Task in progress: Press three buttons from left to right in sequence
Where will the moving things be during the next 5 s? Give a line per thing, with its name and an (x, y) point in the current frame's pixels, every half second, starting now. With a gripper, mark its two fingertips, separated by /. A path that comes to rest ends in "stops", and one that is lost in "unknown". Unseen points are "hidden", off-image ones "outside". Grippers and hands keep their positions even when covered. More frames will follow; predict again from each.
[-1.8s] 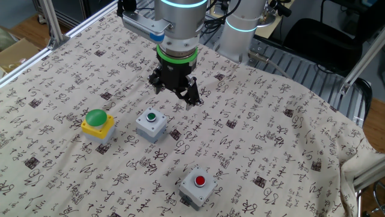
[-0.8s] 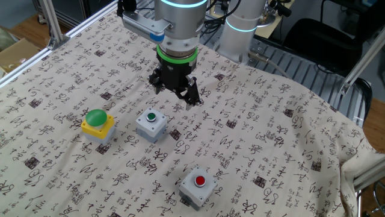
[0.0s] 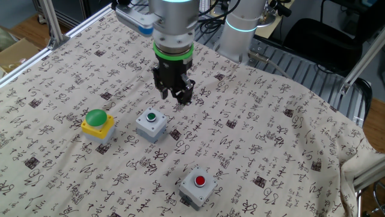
gripper: (184, 109)/(164, 96) (176, 106)/(172, 102) (174, 104)/(174, 104) (174, 104)/(174, 104) (158, 99)/(158, 99) (130, 98)/(130, 98) (106, 102)/(106, 102) (100, 102)/(100, 102) (94, 103)/(94, 103) (94, 104)/(94, 104) (94, 106)/(94, 106)

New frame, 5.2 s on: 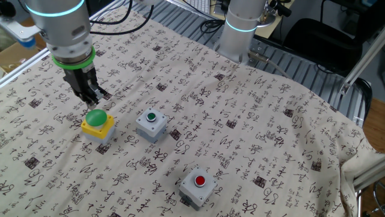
gripper: (93, 109)/(93, 109) (94, 111)/(94, 111) (95, 113)/(95, 113) (95, 116)/(95, 116) (96, 118)/(96, 118) (97, 119)/(97, 119) (96, 117)/(96, 117) (95, 113)/(95, 113) (97, 111)/(97, 111) (102, 108)/(102, 108) (105, 107)/(105, 107)

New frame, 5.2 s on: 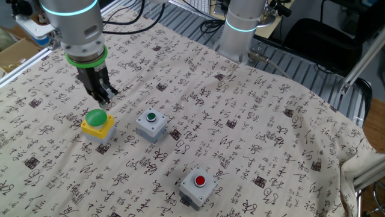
gripper: (105, 107)/(105, 107) (115, 105)/(115, 105) (136, 99)/(136, 99) (144, 102)/(144, 102) (151, 105)/(151, 105) (154, 109)/(154, 109) (153, 110)/(153, 110) (152, 112)/(152, 112) (151, 114)/(151, 114) stops

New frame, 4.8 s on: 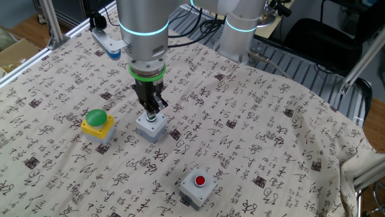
gripper: (151, 116)/(151, 116) (152, 116)/(152, 116) (152, 117)/(152, 117) (151, 118)/(151, 118) (151, 113)/(151, 113) (151, 112)/(151, 112) (147, 104)/(147, 104) (145, 100)/(145, 100) (141, 100)/(141, 100) (147, 103)/(147, 103) (162, 116)/(162, 116)

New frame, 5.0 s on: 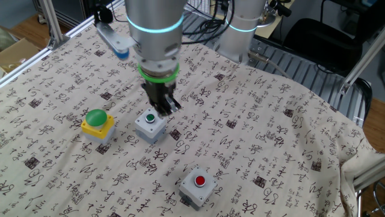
gripper: (173, 133)/(173, 133) (173, 134)/(173, 134) (174, 133)/(174, 133) (174, 133)/(174, 133) (174, 133)/(174, 133) (174, 133)/(174, 133) (174, 134)/(174, 134) (174, 133)/(174, 133) (174, 133)/(174, 133) (175, 134)/(175, 134) (187, 144)/(187, 144)

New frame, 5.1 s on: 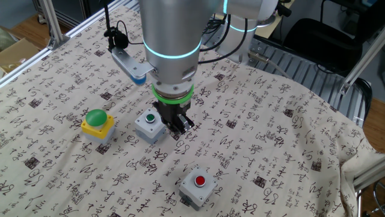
gripper: (174, 133)/(174, 133) (179, 136)/(179, 136) (192, 149)/(192, 149) (198, 162)/(198, 162) (202, 171)/(202, 171) (204, 177)/(204, 177) (204, 179)/(204, 179) stops

